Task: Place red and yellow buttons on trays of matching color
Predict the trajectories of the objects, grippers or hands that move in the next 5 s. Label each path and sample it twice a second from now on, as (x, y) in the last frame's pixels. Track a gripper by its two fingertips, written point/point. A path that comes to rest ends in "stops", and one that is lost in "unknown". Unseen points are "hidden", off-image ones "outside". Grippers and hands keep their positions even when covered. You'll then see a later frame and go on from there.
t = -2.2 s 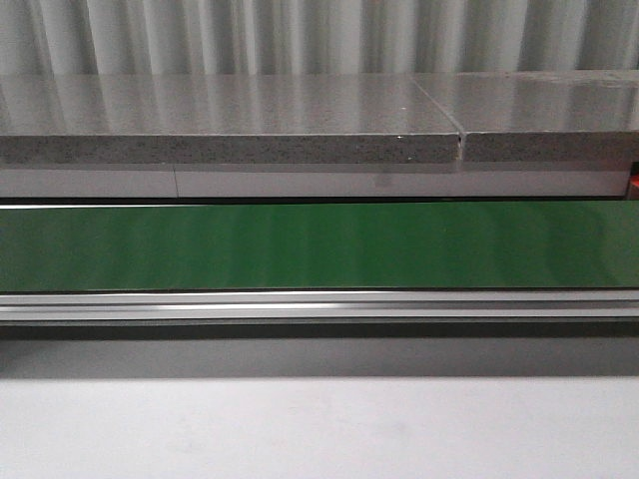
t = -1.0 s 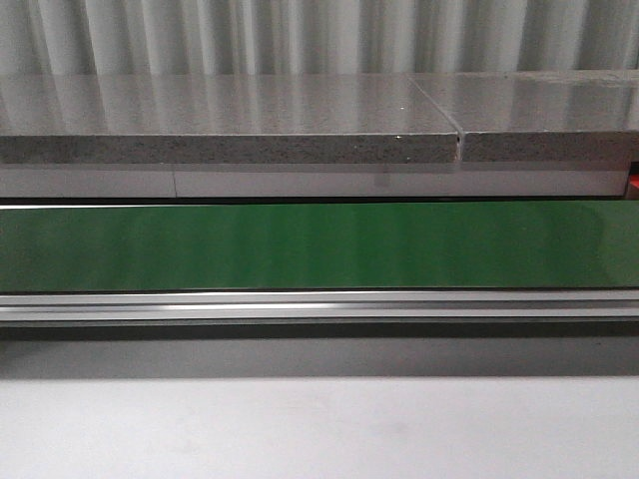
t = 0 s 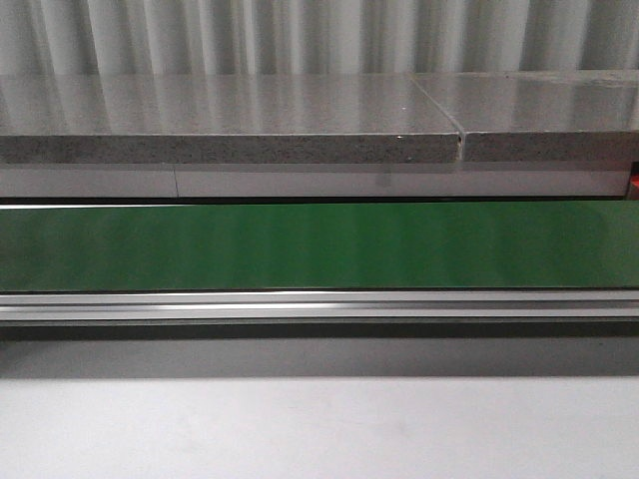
red push button: hidden hidden hidden (8, 222) (29, 214) (63, 212) (99, 212) (135, 212) (173, 212) (212, 211) (251, 210)

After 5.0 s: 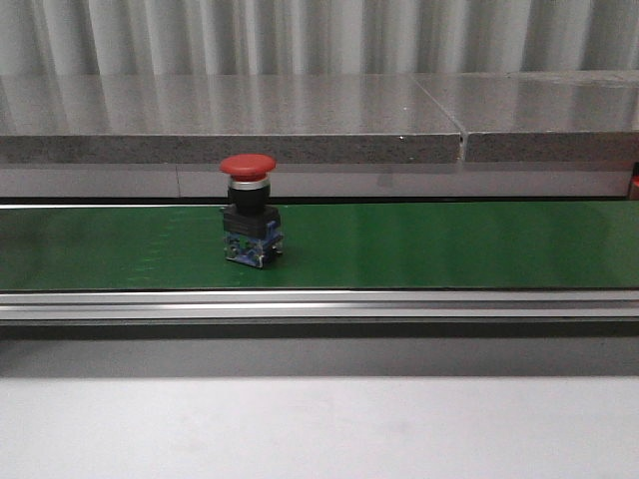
red push button: (251, 210) (286, 210) (323, 210) (360, 209) (398, 209) (435, 209) (473, 208) (511, 208) (550, 207) (578, 204) (602, 189)
yellow push button: hidden hidden (3, 203) (26, 201) (55, 199) (84, 198) (117, 197) (151, 197) (186, 197) (219, 196) (253, 196)
robot's right gripper: outside outside outside outside outside outside outside outside (611, 101)/outside (560, 193)/outside (574, 197)/(619, 197)

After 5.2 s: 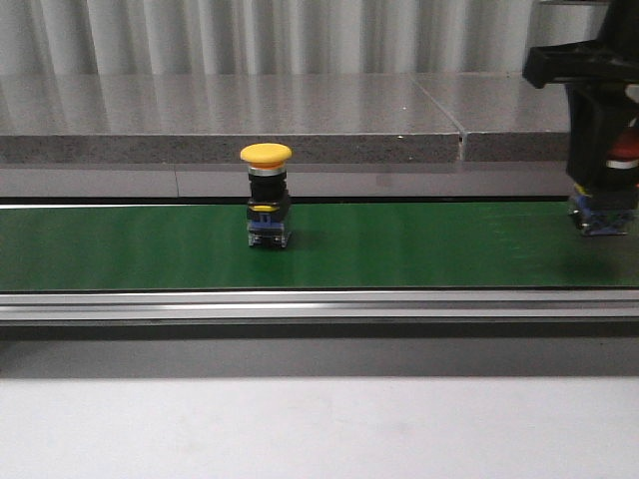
yellow push button: (268, 196) (301, 196) (334, 195) (369, 195) (405, 194) (441, 194) (476, 194) (512, 193) (548, 192) (583, 192) (615, 189)
robot's right gripper: (597, 179)/outside outside outside outside outside outside outside outside outside outside (600, 173)/outside

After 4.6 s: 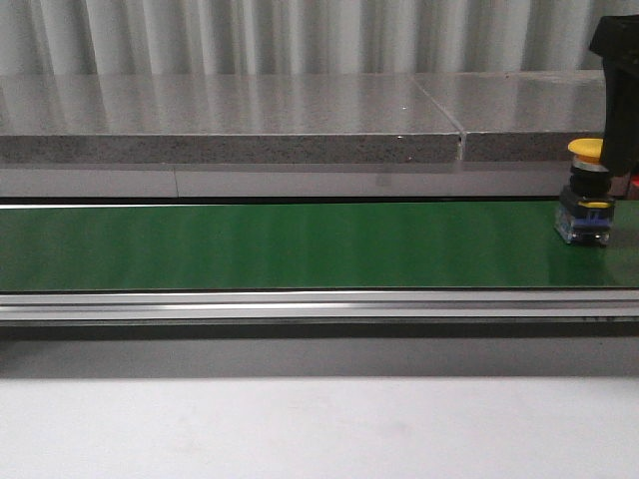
yellow push button: (589, 192) (622, 189) hidden hidden hidden hidden hidden hidden hidden hidden hidden
robot's right gripper: outside (608, 177)/outside outside outside outside outside outside outside outside outside outside

